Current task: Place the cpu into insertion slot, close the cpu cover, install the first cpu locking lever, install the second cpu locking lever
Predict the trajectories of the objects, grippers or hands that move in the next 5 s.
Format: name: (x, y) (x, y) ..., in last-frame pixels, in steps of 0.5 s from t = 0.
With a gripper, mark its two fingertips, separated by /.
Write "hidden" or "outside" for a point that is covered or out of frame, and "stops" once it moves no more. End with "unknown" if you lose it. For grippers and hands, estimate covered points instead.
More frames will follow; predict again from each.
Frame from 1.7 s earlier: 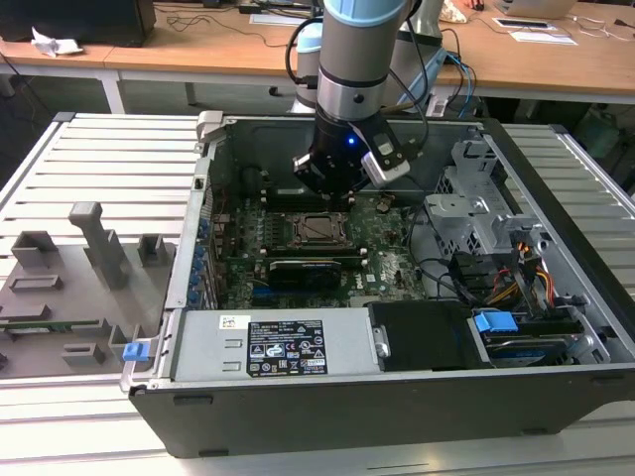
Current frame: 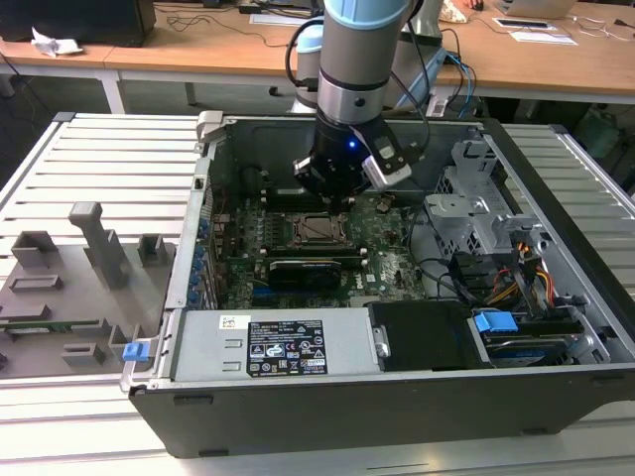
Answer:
gripper: (333, 213)/(333, 213) (334, 215)/(333, 215) (334, 219)/(334, 219) (335, 222)/(335, 222) (336, 226)/(335, 226) (336, 228)/(336, 228) (336, 229)/(335, 229) (334, 231)/(334, 231) (326, 232)/(326, 232) (311, 234)/(311, 234) (309, 238)/(309, 238)

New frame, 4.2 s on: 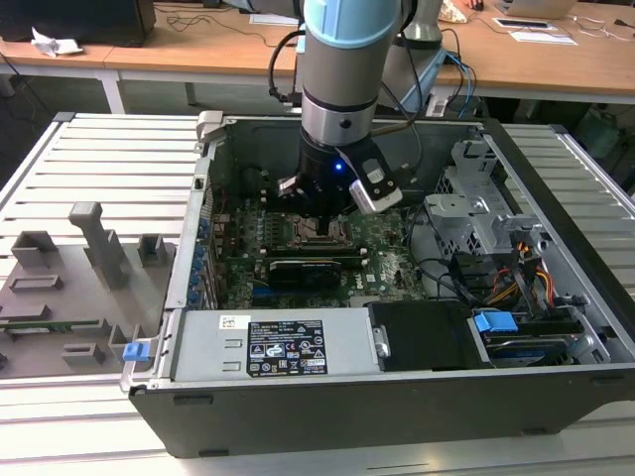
gripper: (321, 232)/(321, 232) (310, 236)/(309, 236) (308, 237)/(307, 237) (303, 238)/(303, 238) (299, 241)/(299, 241) (295, 244)/(295, 244) (295, 246)/(295, 246) (295, 246)/(294, 246) (294, 245)/(294, 245) stops

